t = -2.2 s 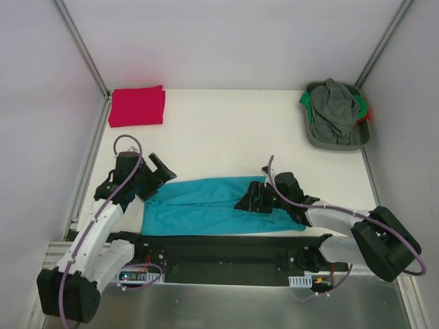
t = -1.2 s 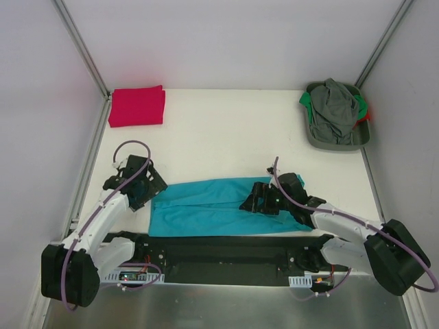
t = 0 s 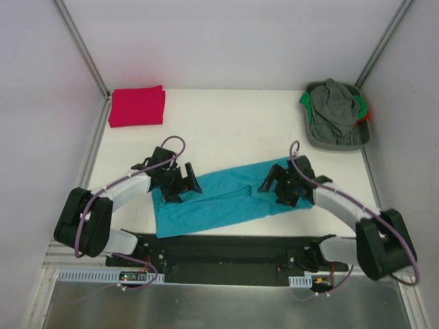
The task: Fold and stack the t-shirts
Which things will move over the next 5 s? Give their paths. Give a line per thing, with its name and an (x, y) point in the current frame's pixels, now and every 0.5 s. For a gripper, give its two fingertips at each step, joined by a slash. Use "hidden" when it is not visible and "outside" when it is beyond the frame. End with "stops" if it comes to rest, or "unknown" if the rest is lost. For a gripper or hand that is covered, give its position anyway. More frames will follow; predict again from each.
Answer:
teal t-shirt: (230, 197) (217, 173) (227, 166) stops
robot's left gripper: (182, 199)/(201, 190) (188, 194)/(205, 181) (221, 195)/(238, 182) (221, 195)/(239, 184) (198, 198)/(218, 190) (190, 216)/(210, 210) (195, 216)/(214, 213) (195, 216)/(211, 215) (196, 217)/(208, 216) (198, 218)/(208, 218) (201, 221)/(208, 220)
robot's right gripper: (259, 190)/(276, 200) (238, 140)/(255, 148) (229, 123)/(246, 128) (231, 119)/(248, 119) (250, 149)/(271, 144) (246, 211)/(265, 210) (245, 216)/(259, 216) (250, 220)/(256, 220) (245, 221)/(249, 221) (240, 222)/(248, 222) (243, 224)/(247, 224)

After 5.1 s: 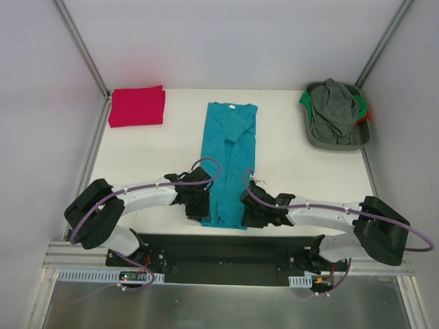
teal t-shirt: (228, 166) (229, 167) (225, 172) (222, 178) (222, 173) (224, 161) (224, 158) stops
robot's left gripper: (201, 221)/(208, 221) (197, 224)/(205, 224) (199, 231)/(199, 231) (193, 236)/(193, 236) (196, 222)/(197, 222) (199, 181)/(200, 181) (204, 166)/(204, 166) (204, 162)/(205, 162) (192, 158)/(214, 157) (174, 191)/(196, 185) (174, 202)/(194, 196)
robot's right gripper: (243, 224)/(246, 225) (249, 226)/(249, 226) (246, 226)/(246, 226) (245, 242)/(245, 242) (245, 225)/(245, 225) (251, 185)/(251, 185) (250, 166)/(250, 166) (249, 163)/(249, 163) (243, 156)/(259, 158) (228, 181)/(247, 178) (214, 167)/(234, 164)

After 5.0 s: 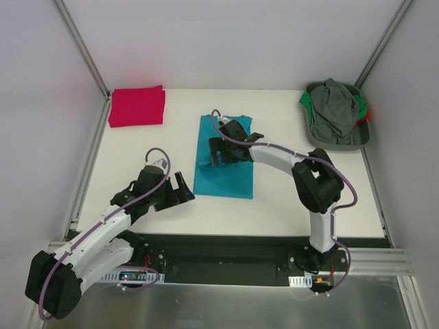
robot's left gripper: (174, 203)/(194, 196) (175, 208)/(195, 200) (177, 204)/(197, 197) (174, 208)/(195, 200) (174, 208)/(194, 200) (178, 195)/(194, 188) (191, 191)/(198, 187) (195, 192)/(196, 191) (195, 192)/(195, 192) (195, 192)/(195, 192) (191, 196)/(192, 196)
robot's right gripper: (214, 163)/(233, 159) (220, 153)/(239, 146) (196, 175)/(213, 168) (190, 155)/(206, 151) (197, 153)/(214, 147) (244, 199)/(263, 194) (245, 198)/(265, 198) (245, 196)/(264, 198) (245, 196)/(255, 197) (245, 196)/(248, 197) (244, 198)/(244, 198)

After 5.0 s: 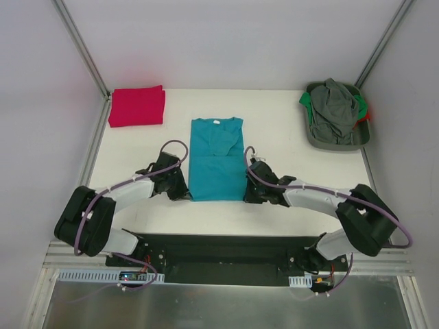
teal t-shirt: (217, 160) (221, 189) (221, 199) (221, 195) (223, 190) (225, 185) (227, 182) (227, 182) (227, 181) (230, 180) (235, 186)
robot's left gripper: (191, 197)/(192, 196) (178, 200)/(179, 200) (174, 197)/(174, 197) (178, 187)/(179, 187) (189, 167)/(189, 167) (202, 156)/(202, 155) (206, 155)/(209, 154) (199, 153)/(220, 147) (214, 164)/(231, 157) (221, 157)/(238, 149) (213, 175)/(231, 168)
robot's right gripper: (244, 199)/(244, 199) (236, 230)/(236, 230) (235, 238)/(235, 238) (246, 216)/(246, 216) (254, 196)/(254, 196) (260, 182)/(260, 182) (261, 178)/(262, 178) (250, 168)/(267, 174) (238, 174)/(253, 178) (239, 173)/(255, 177) (249, 171)/(266, 174)

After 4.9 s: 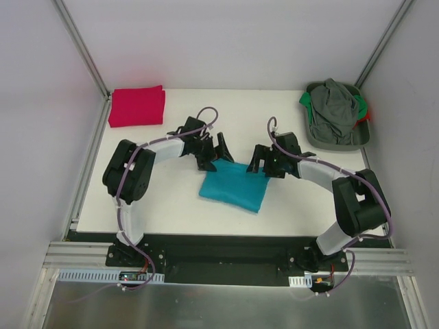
teal t-shirt: (235, 185) (230, 191) (229, 192) (227, 193) (226, 193) (226, 193) (225, 194) (225, 195) (229, 195) (227, 190) (211, 171)
robot's left gripper: (216, 170)/(233, 162) (211, 170)/(231, 165) (208, 201)/(229, 197) (202, 201)/(223, 195) (182, 189)/(202, 181) (187, 188)/(206, 181) (192, 189)/(208, 183) (193, 191)/(210, 185) (197, 198)/(209, 195) (213, 199)/(213, 199) (194, 161)/(194, 161)
robot's right gripper: (248, 170)/(266, 174) (250, 174)/(267, 174) (238, 199)/(253, 204) (245, 195)/(260, 201) (263, 188)/(278, 192) (226, 199)/(238, 200) (216, 205)/(225, 206) (215, 201)/(222, 202) (238, 188)/(251, 183) (252, 192)/(269, 191) (264, 193)/(284, 190)

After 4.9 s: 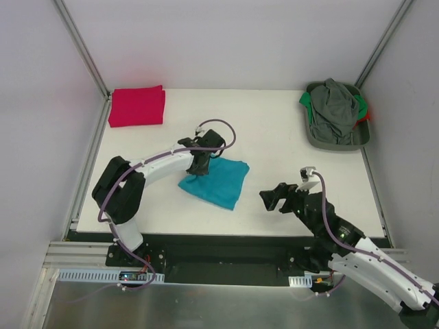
teal t-shirt: (216, 181) (186, 135) (155, 107) (150, 93) (149, 85) (158, 82) (166, 92) (153, 93) (146, 98) (143, 101) (141, 101)
robot's left gripper: (195, 172)/(196, 172) (169, 114)/(169, 114) (135, 95)/(136, 95) (136, 76)/(137, 77) (136, 70)/(137, 70) (144, 70)/(145, 70) (153, 78)/(154, 78) (138, 80)/(139, 80) (133, 87)/(134, 87) (125, 92)/(126, 92) (119, 101)/(141, 100)
robot's right gripper: (261, 192)/(280, 190) (275, 197)/(296, 193) (278, 197)/(300, 195) (279, 196)/(301, 195) (280, 196)/(302, 195) (280, 196)/(302, 195) (280, 197)/(303, 196) (281, 196)/(304, 197) (287, 192)/(310, 195) stops

